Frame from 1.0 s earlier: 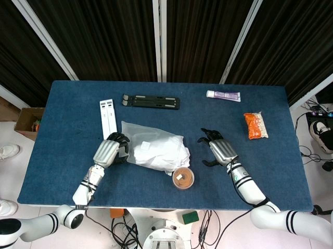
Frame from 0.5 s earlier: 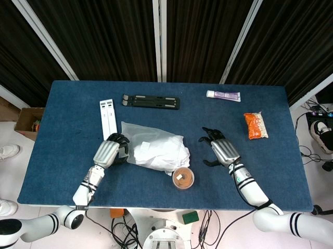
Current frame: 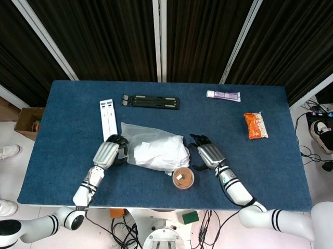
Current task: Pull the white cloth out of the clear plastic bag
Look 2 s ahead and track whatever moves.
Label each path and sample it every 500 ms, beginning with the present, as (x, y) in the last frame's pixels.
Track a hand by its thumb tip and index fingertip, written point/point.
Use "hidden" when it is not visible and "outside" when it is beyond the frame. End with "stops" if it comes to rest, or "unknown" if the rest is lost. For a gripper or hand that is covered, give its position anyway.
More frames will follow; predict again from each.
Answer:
clear plastic bag: (151, 147) (150, 147) (149, 144) (139, 137) (129, 137)
white cloth: (163, 154) (162, 153) (161, 148) (172, 138) (194, 132)
left robot hand: (126, 158)/(126, 154) (126, 158)/(126, 154) (124, 156)/(123, 152) (112, 151)/(110, 146) (99, 148)/(97, 144)
right robot hand: (193, 166)/(187, 147) (187, 158)/(182, 145) (184, 149)/(180, 137) (194, 139)/(190, 127) (213, 132)/(211, 120)

